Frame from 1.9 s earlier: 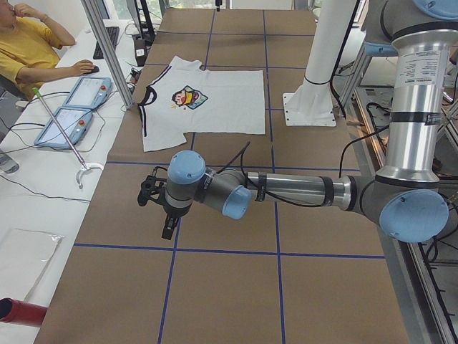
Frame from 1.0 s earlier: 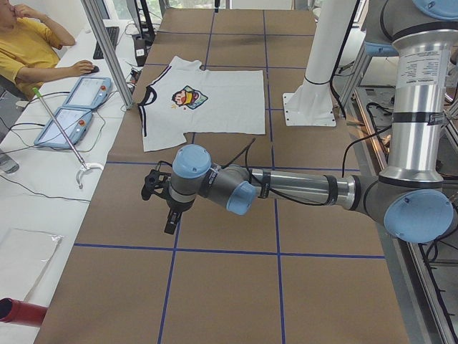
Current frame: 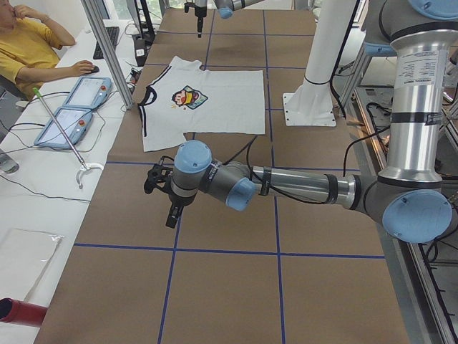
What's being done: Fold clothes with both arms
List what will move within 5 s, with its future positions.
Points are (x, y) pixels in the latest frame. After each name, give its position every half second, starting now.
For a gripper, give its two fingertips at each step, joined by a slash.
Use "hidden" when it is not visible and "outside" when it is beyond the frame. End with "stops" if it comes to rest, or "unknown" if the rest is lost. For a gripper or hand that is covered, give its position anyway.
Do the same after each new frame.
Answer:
robot's right gripper: (200, 38)/(201, 33) (185, 48)/(186, 42) (181, 53)/(184, 47) (176, 55)/(179, 48) (176, 60)/(180, 53) (178, 61)/(181, 55) (177, 57)/(177, 57) (174, 53)/(174, 53) (179, 57)/(179, 57) (176, 70)/(176, 70) (171, 81)/(171, 81)

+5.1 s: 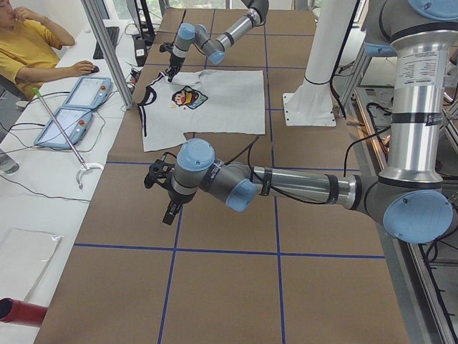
robot's left gripper: (169, 220)/(180, 197) (168, 218)/(180, 196) (167, 219)/(178, 197) (161, 208)/(170, 187) (156, 191)/(161, 172) (159, 169)/(161, 151) (157, 153)/(157, 138) (155, 149)/(154, 137) (152, 152)/(151, 141) (154, 152)/(153, 142) (153, 147)/(153, 144)
robot's right gripper: (170, 82)/(170, 82) (170, 83)/(170, 83) (168, 84)/(171, 82) (168, 76)/(178, 73) (180, 62)/(188, 59) (189, 54)/(196, 51) stops

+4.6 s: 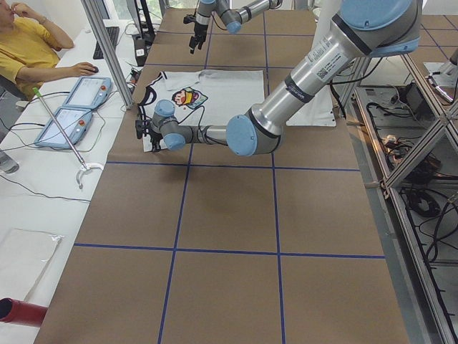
robot's left gripper: (154, 151)/(153, 142) (153, 145)/(153, 144) (155, 129)/(155, 129) (164, 115)/(164, 115) (163, 112)/(163, 112) (161, 109)/(161, 108) (164, 108)/(164, 108) (164, 104)/(164, 104) (167, 104)/(165, 97) (172, 98)/(169, 87) (182, 95)/(179, 85)

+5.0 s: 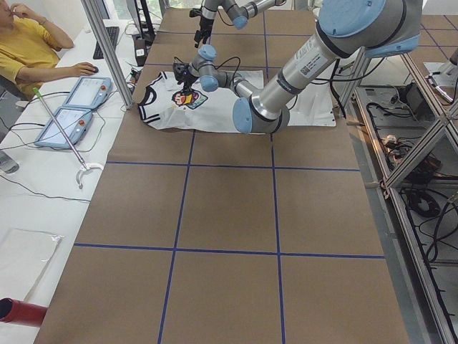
robot's left gripper: (181, 95)/(179, 85) (193, 95)/(191, 84) (204, 96)/(204, 85) (206, 101)/(206, 89) (206, 103)/(206, 91) (205, 106)/(205, 94) (204, 107)/(204, 95) (204, 108)/(204, 96) (205, 110)/(204, 98) (213, 114)/(212, 102) (241, 126)/(237, 114)
robot's right gripper: (197, 48)/(204, 45) (211, 51)/(219, 48) (231, 60)/(239, 57) (250, 66)/(257, 62) (254, 67)/(261, 63) (256, 70)/(263, 66) (258, 72)/(265, 68) (260, 74)/(265, 71) (262, 73)/(262, 73) stops

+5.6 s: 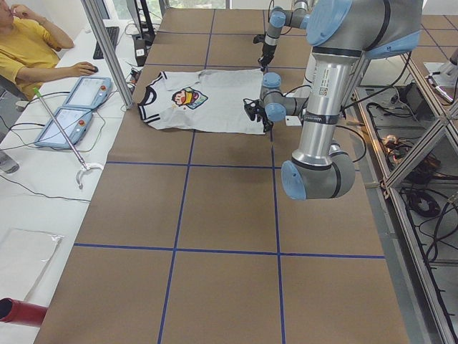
white printed T-shirt: (204, 101) (204, 101) (204, 101) (204, 101) (204, 101) (207, 103) (214, 106) (218, 107) (218, 107) (216, 108) (207, 107)
robot's left gripper: (264, 132)/(258, 122) (267, 133)/(261, 124) (266, 134)/(261, 126) (266, 136)/(261, 128) (263, 131)/(263, 130) (267, 129)/(267, 129) (277, 131)/(277, 130) (283, 129)/(282, 129) (283, 126)/(283, 126) (271, 115)/(271, 115) (235, 109)/(235, 109)
robot's right gripper: (263, 71)/(263, 71) (263, 71)/(263, 71) (262, 71)/(262, 71) (262, 71)/(262, 71) (262, 71)/(262, 71) (263, 73)/(263, 73) (268, 75)/(268, 75) (277, 75)/(277, 74) (282, 74)/(282, 74) (269, 70)/(269, 70) (247, 65)/(247, 65)

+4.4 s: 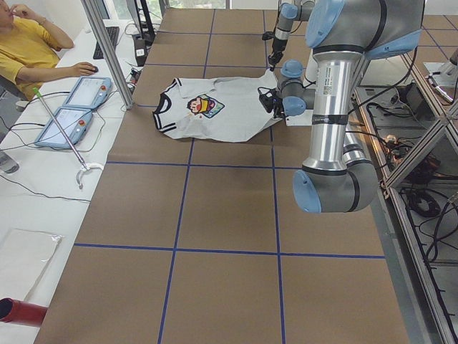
white printed T-shirt: (218, 108) (209, 108) (200, 107) (197, 107) stops
robot's left gripper: (276, 118)/(275, 117) (242, 109)/(242, 109) (205, 111)/(205, 110) (185, 117)/(185, 116) (171, 122)/(171, 122) (165, 131)/(165, 130) (165, 135)/(165, 133) (166, 137)/(164, 133) (166, 139)/(164, 133) (162, 132)/(161, 125) (164, 132)/(162, 122)
robot's right gripper: (273, 71)/(273, 71) (251, 66)/(251, 66) (224, 59)/(224, 59) (205, 60)/(205, 60) (191, 68)/(191, 68) (187, 73)/(187, 73) (187, 73)/(187, 73) (185, 72)/(185, 72) (176, 71)/(182, 69) (180, 70)/(188, 68) (202, 75)/(211, 74)

